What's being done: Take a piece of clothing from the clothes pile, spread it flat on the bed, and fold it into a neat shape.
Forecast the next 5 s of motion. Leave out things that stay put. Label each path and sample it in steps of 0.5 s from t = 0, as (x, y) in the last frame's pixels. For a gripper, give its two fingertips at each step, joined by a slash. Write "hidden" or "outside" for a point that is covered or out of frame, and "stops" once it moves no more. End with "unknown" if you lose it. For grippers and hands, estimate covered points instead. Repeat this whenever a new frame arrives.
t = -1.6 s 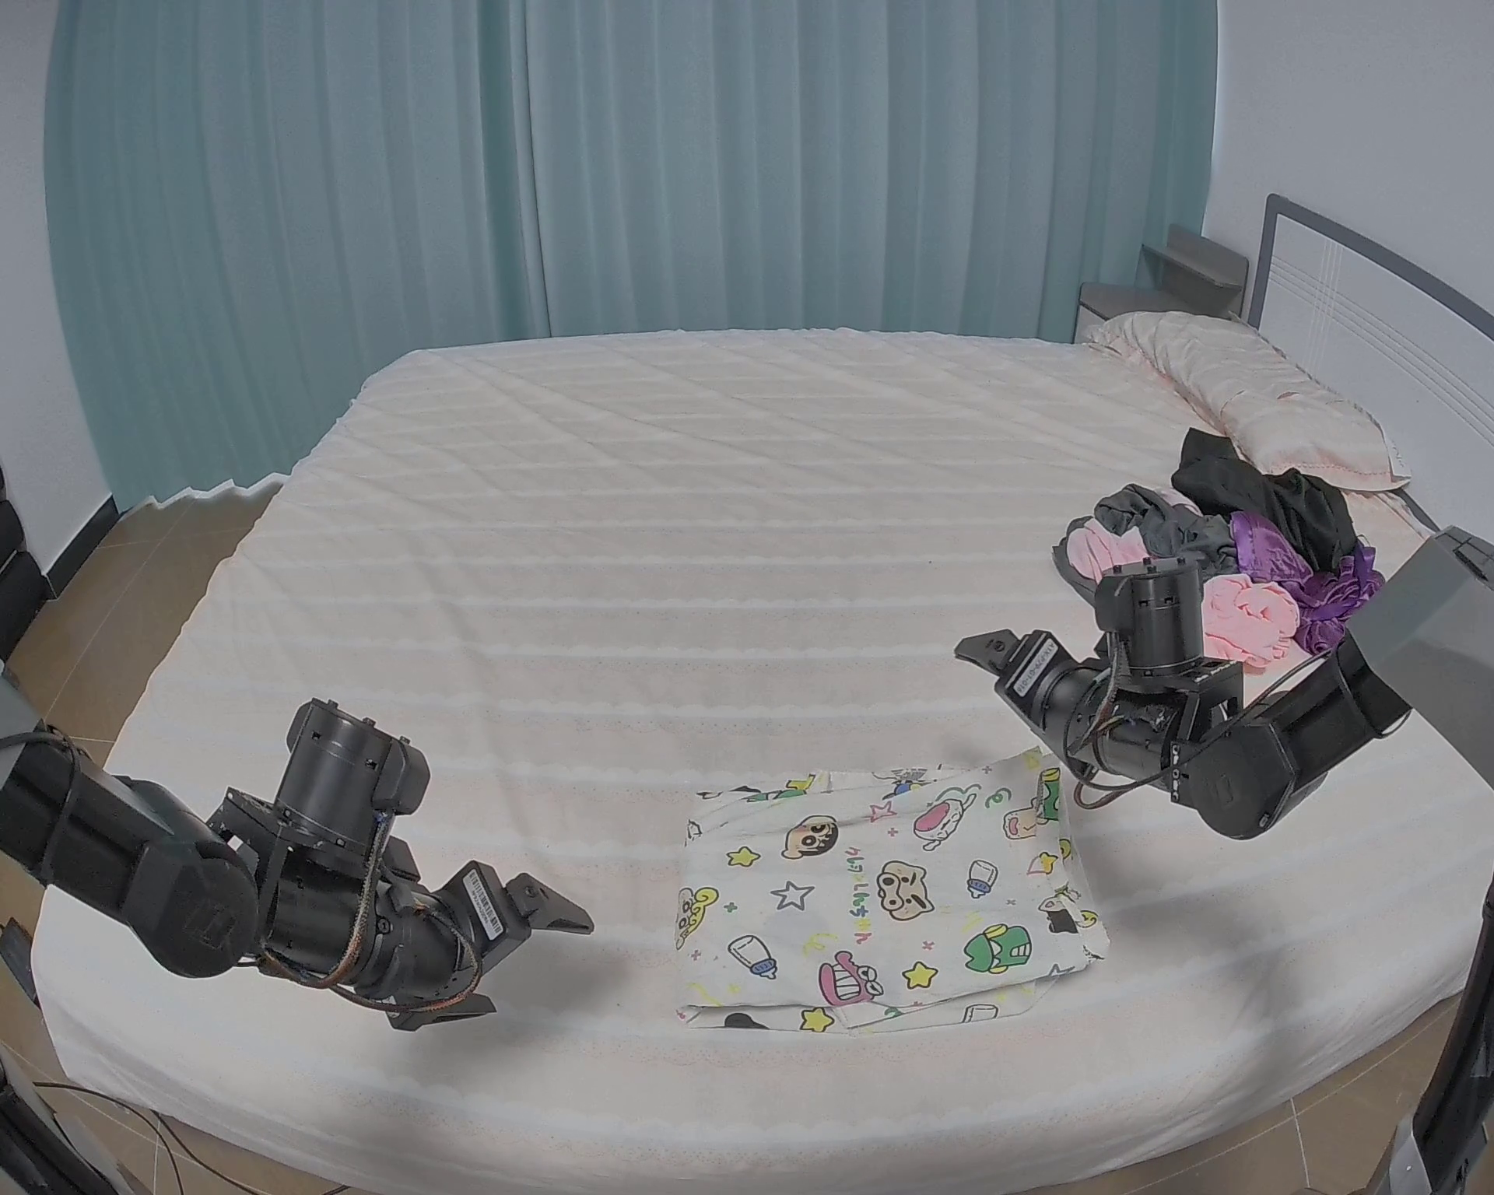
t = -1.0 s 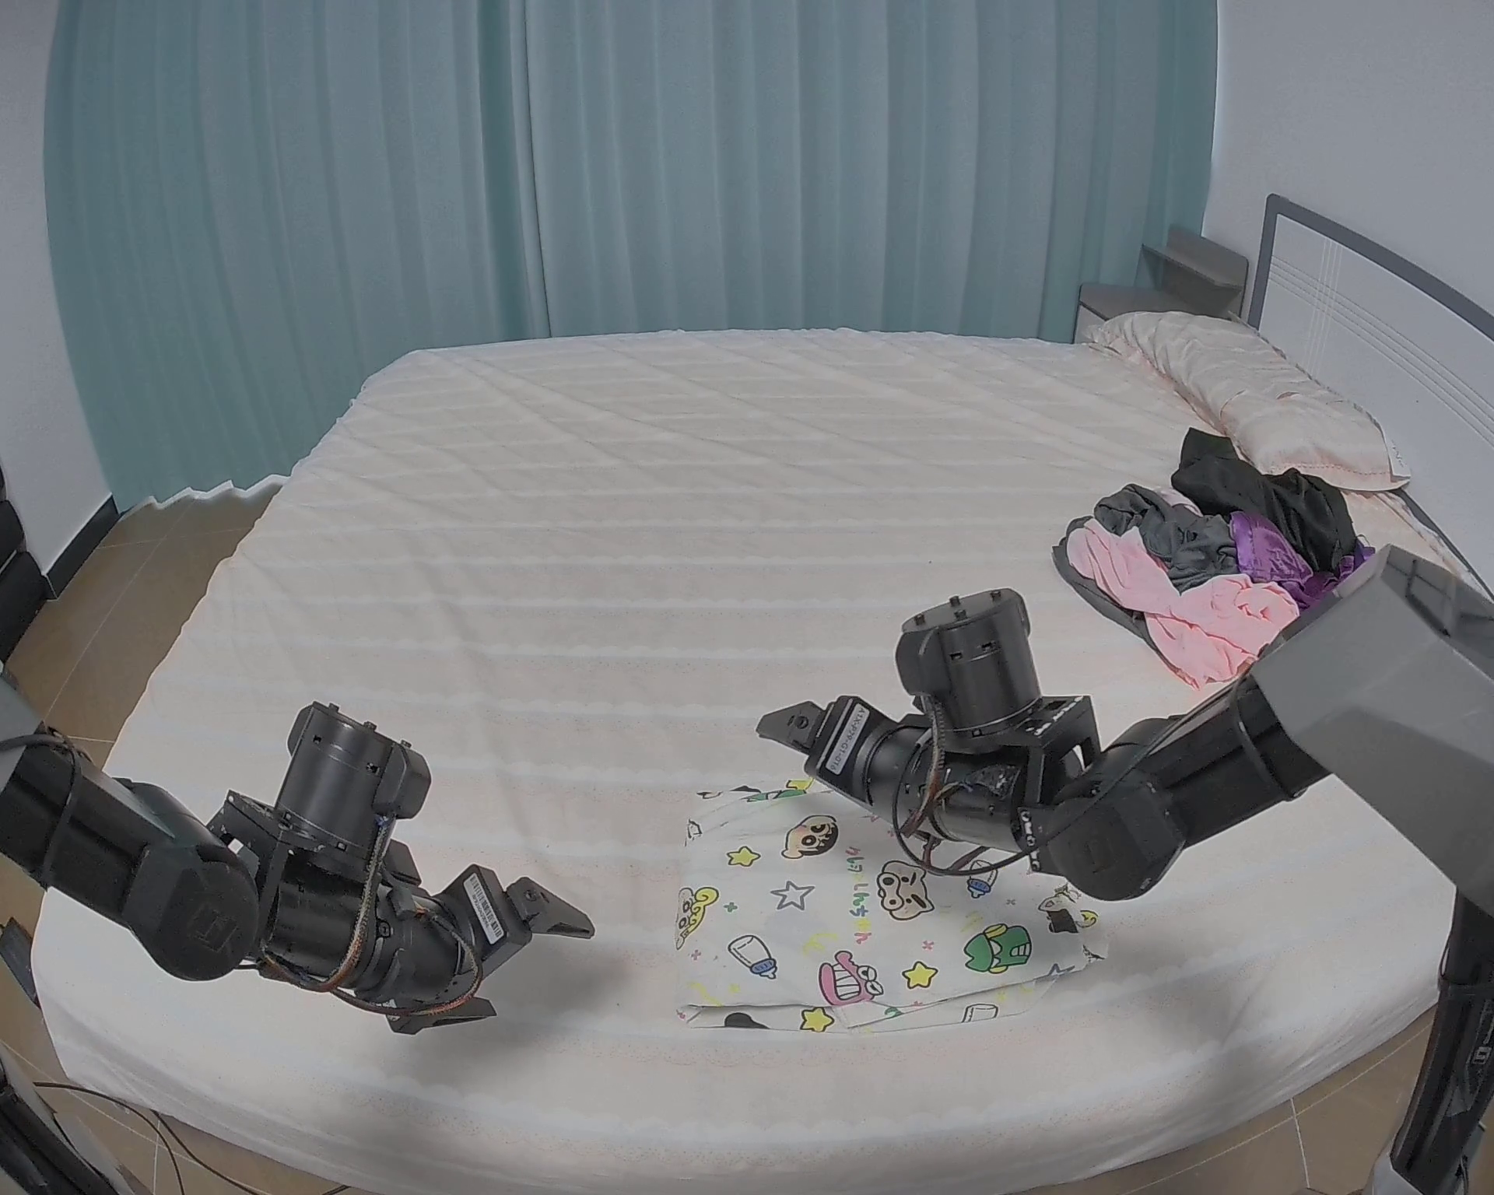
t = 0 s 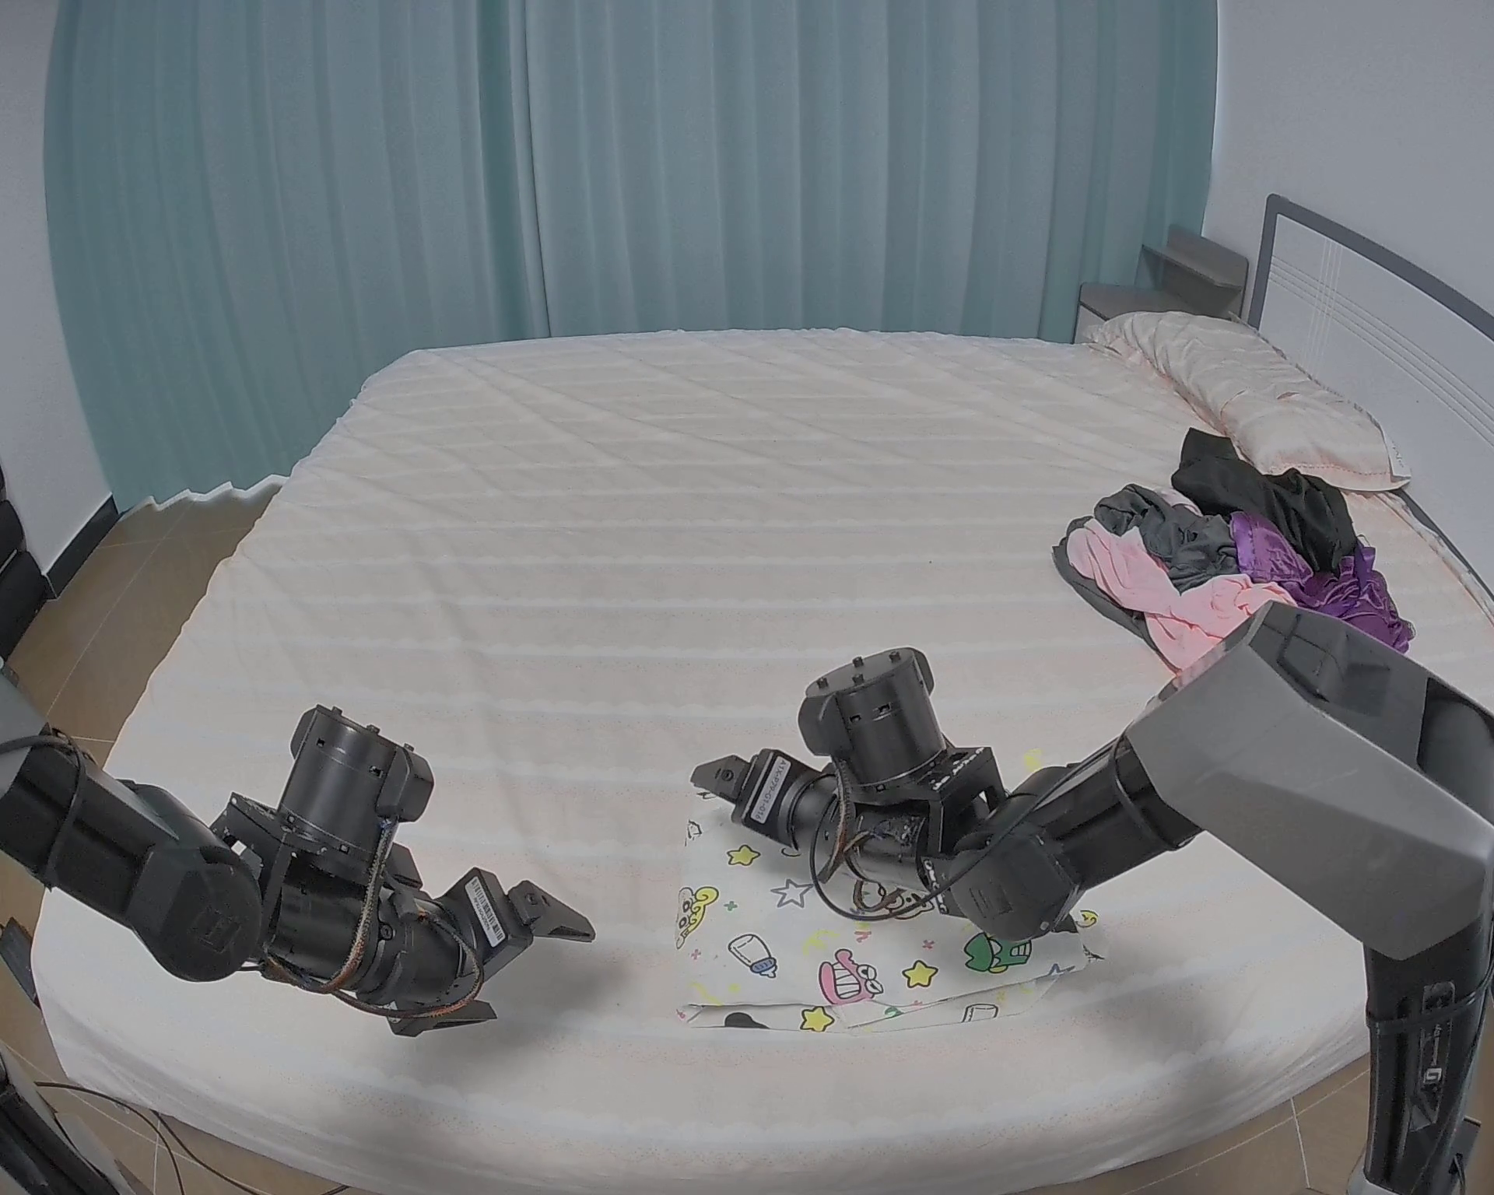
robot's right gripper: (708, 770)/(807, 823) (762, 708)/(848, 767) (864, 668)/(946, 736) (911, 719)/(990, 788) (953, 701)/(1020, 770) (979, 698)/(1045, 768) (1022, 854)/(1102, 905) (1020, 897)/(1097, 933) (1079, 938)/(1083, 940) (1110, 940)/(1114, 942) (1076, 899)/(1161, 933)

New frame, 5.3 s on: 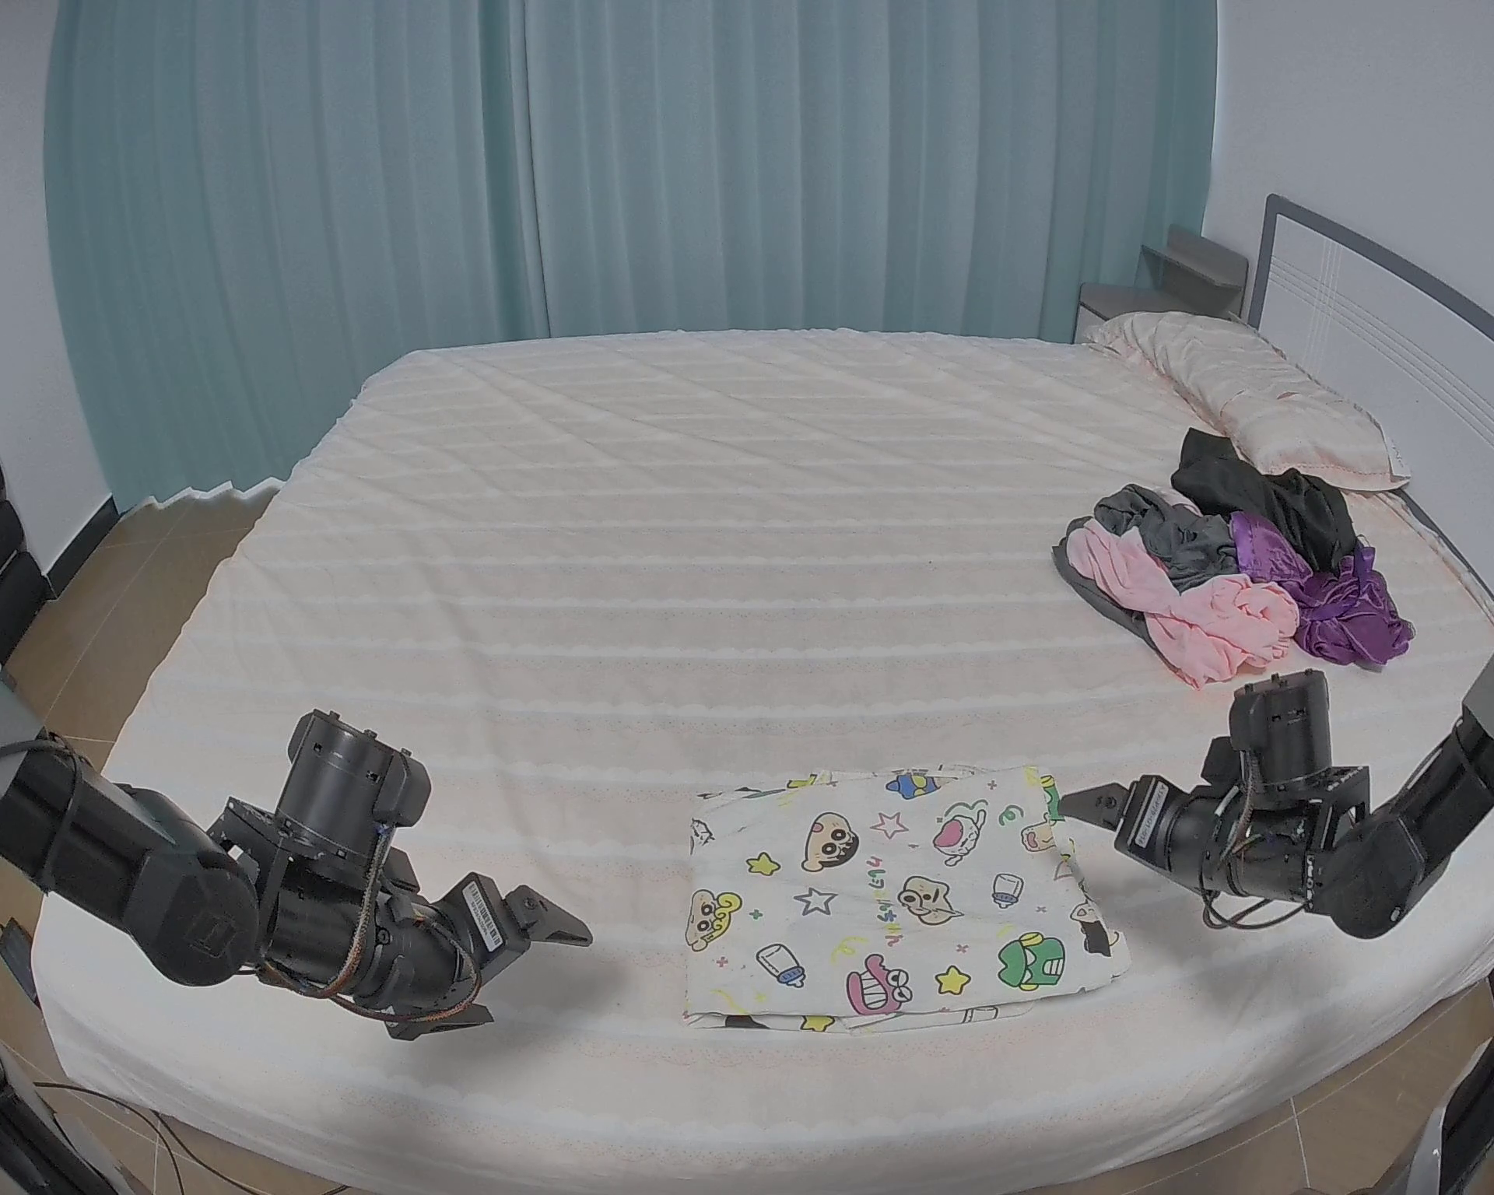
robot's left gripper: (488, 1014)/(585, 939) (488, 1014)/(586, 939) (489, 1015)/(586, 940) (489, 1016)/(586, 941) (489, 1016)/(587, 942) (489, 1016)/(586, 942) (489, 1016)/(586, 942) (490, 1013)/(588, 939) (556, 935)/(664, 882) (663, 917)/(770, 877) (726, 895)/(787, 864)
robot's right gripper: (1064, 803)/(1144, 849) (991, 770)/(1071, 817) (971, 768)/(1051, 815) (1023, 788)/(1027, 791) (1046, 785)/(1050, 788) (1054, 781)/(1057, 784) (1065, 770)/(1068, 773) (1047, 766)/(1105, 808) (1032, 827)/(1106, 864) (1009, 862)/(1077, 893) (1026, 886)/(1040, 894)

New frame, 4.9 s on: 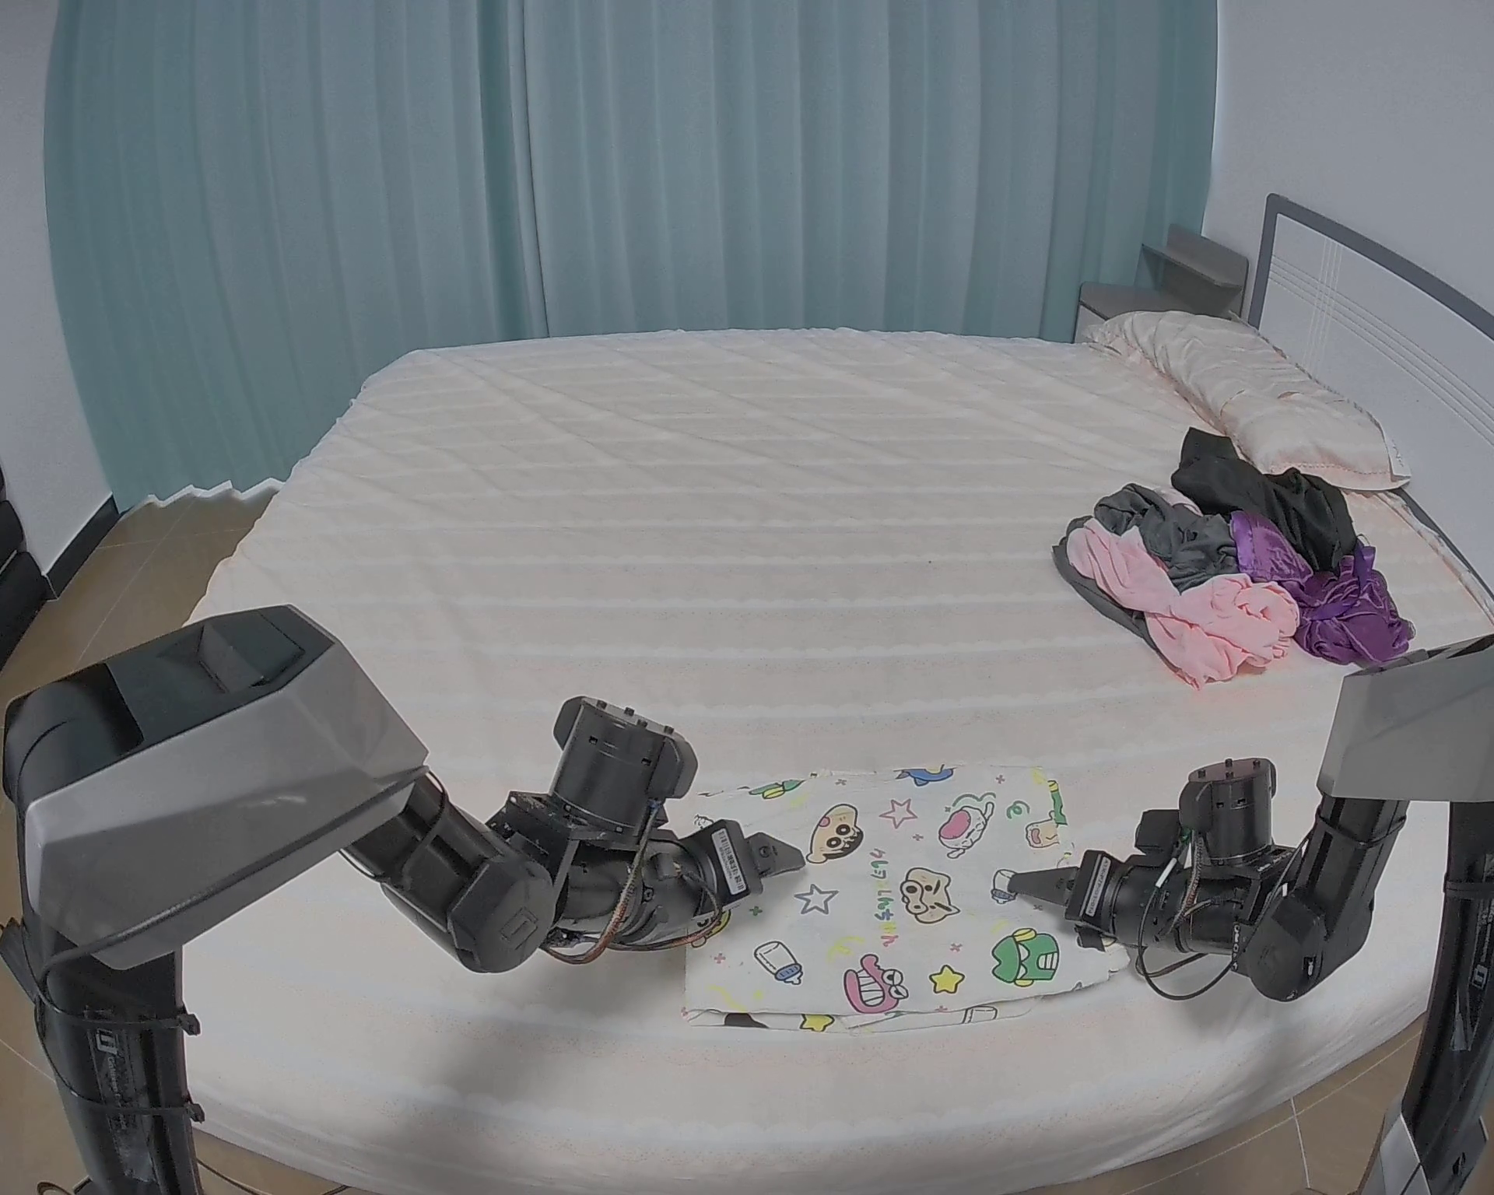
robot's left gripper: (703, 904)/(795, 861) (753, 892)/(762, 887) (745, 889)/(753, 883) (750, 889)/(759, 883) (752, 890)/(761, 885) (751, 892)/(760, 887) (749, 894)/(759, 888) (691, 935)/(777, 886) (660, 934)/(762, 875) (658, 928)/(758, 867) (655, 925)/(755, 863)
robot's right gripper: (1014, 880)/(1054, 899) (1032, 869)/(1037, 873) (1038, 860)/(1043, 864) (1047, 847)/(1051, 851) (1053, 840)/(1057, 844) (1053, 839)/(1057, 843) (1054, 839)/(1058, 843) (1052, 849)/(1061, 857) (1056, 872)/(1119, 895) (1066, 946)/(1126, 948) (1114, 970)/(1119, 969)

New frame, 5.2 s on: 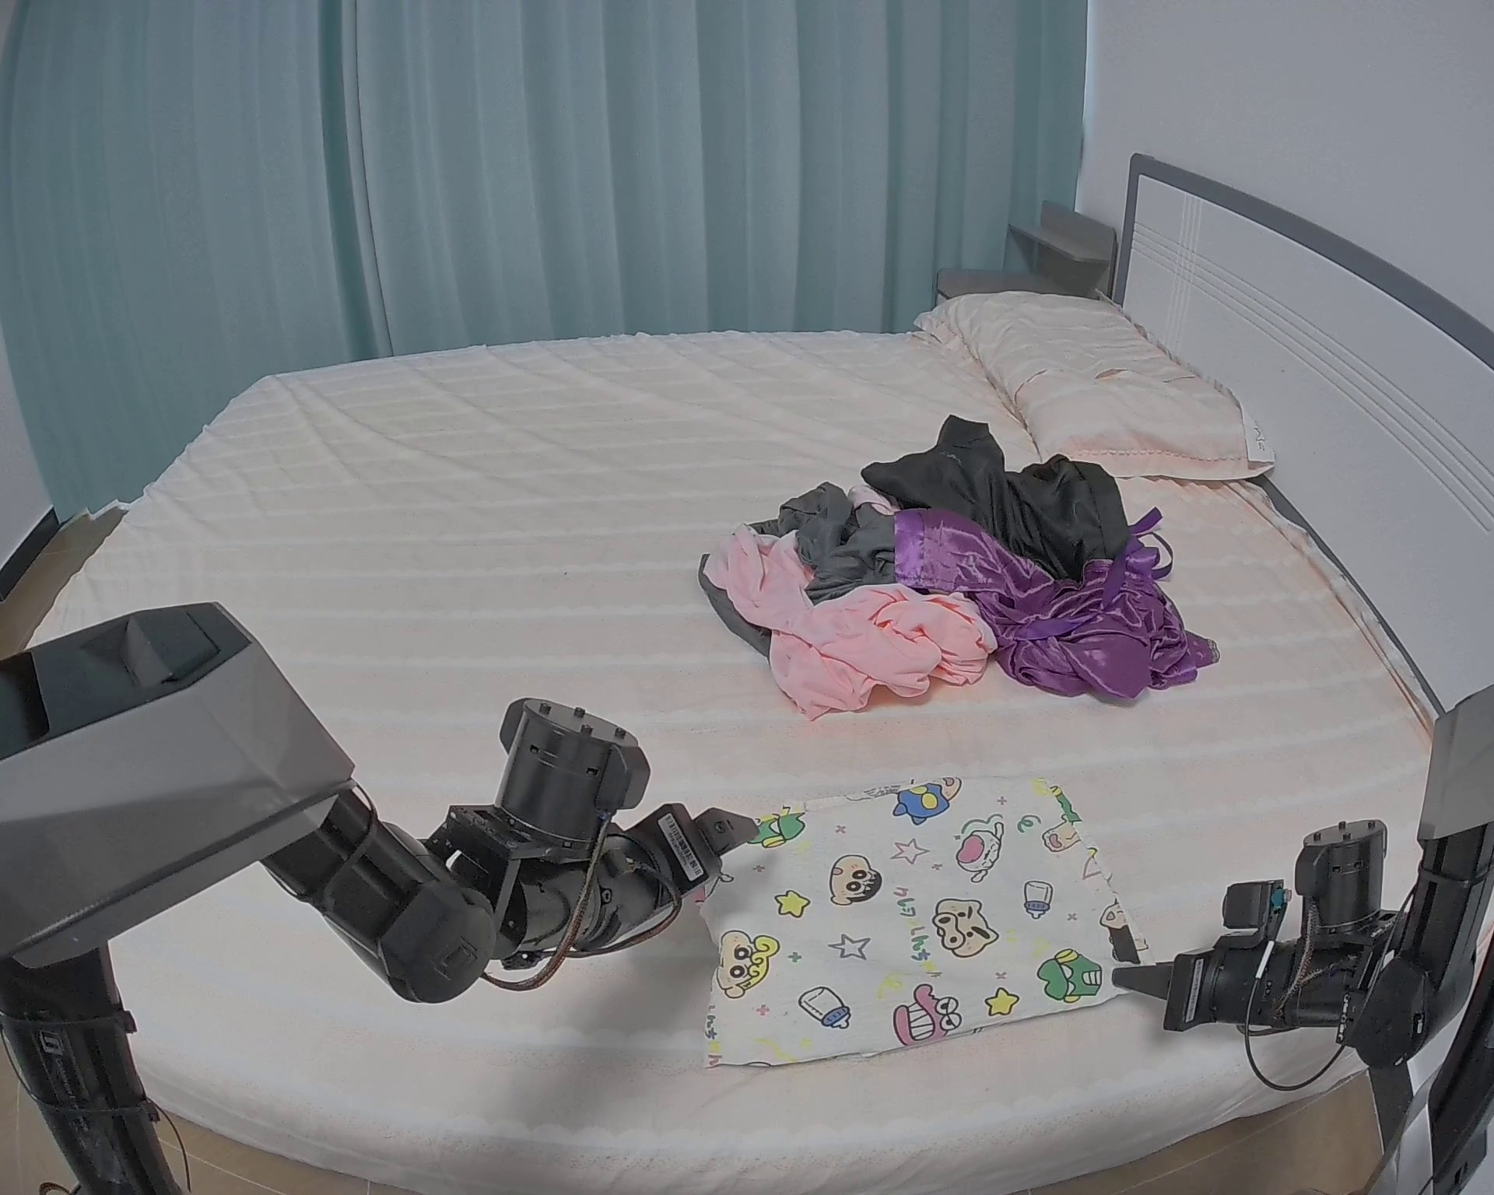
robot's left gripper: (650, 893)/(748, 830) (707, 863)/(801, 782) (738, 910)/(839, 838) (737, 943)/(839, 879) (726, 924)/(829, 856) (686, 880)/(785, 803) (685, 879)/(783, 802) (685, 882)/(784, 806) (656, 858)/(759, 790) (482, 726)/(593, 661) (215, 693)/(331, 629)
robot's right gripper: (1118, 973)/(1122, 972) (1088, 961)/(1158, 948) (1090, 962)/(1161, 949) (1091, 946)/(1162, 934) (1080, 831)/(1150, 830) (997, 762)/(1064, 789) (994, 777)/(1033, 792) (1032, 771)/(1036, 773) (1042, 735)/(1105, 770) (1156, 649)/(1216, 692) (1290, 665)/(1351, 683)

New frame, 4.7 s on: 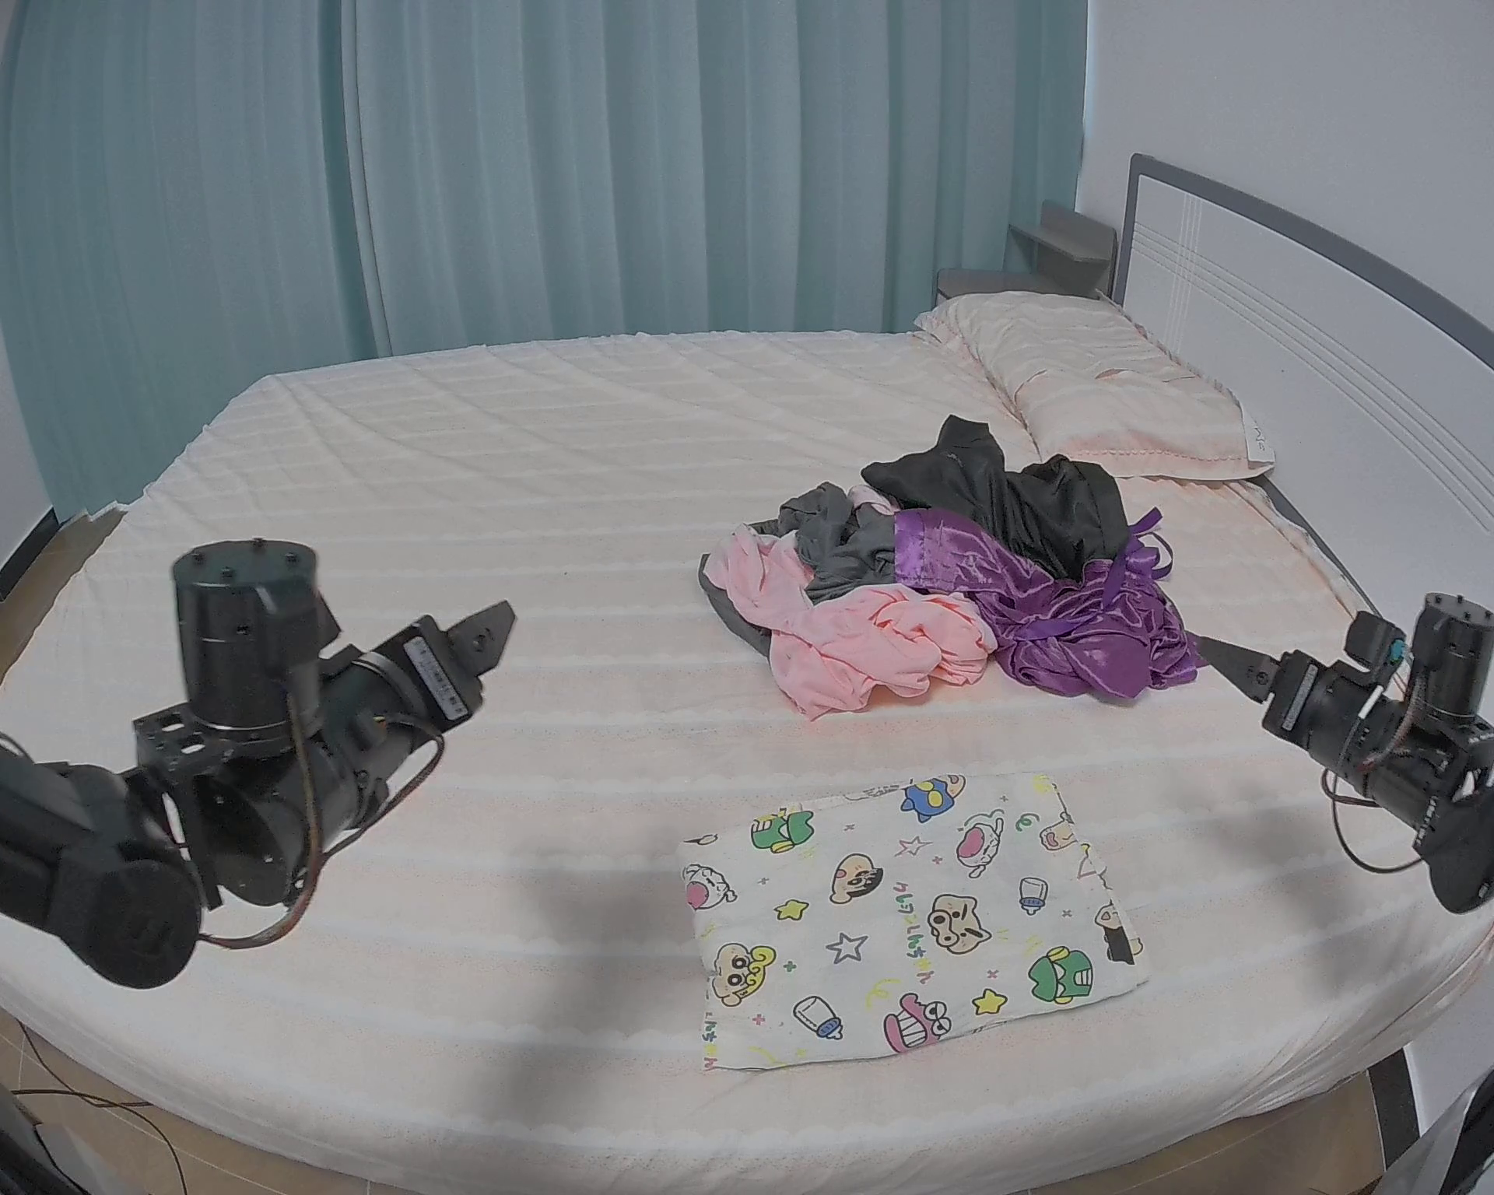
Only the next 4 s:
robot's left gripper: (383, 685)/(498, 616) (126, 724)/(235, 668) (51, 814)/(145, 778) (4, 866)/(94, 849) outside/(45, 935) outside/(25, 968) (13, 973)/(107, 998) (75, 998)/(182, 1057) (72, 996)/(176, 1052)
robot's right gripper: (1206, 645)/(1269, 679) (1335, 708)/(1392, 714) (1369, 852)/(1425, 838) (1373, 988)/(1432, 947) (1395, 999)/(1469, 951) (1413, 997)/outside (1387, 1024)/(1471, 959) stops

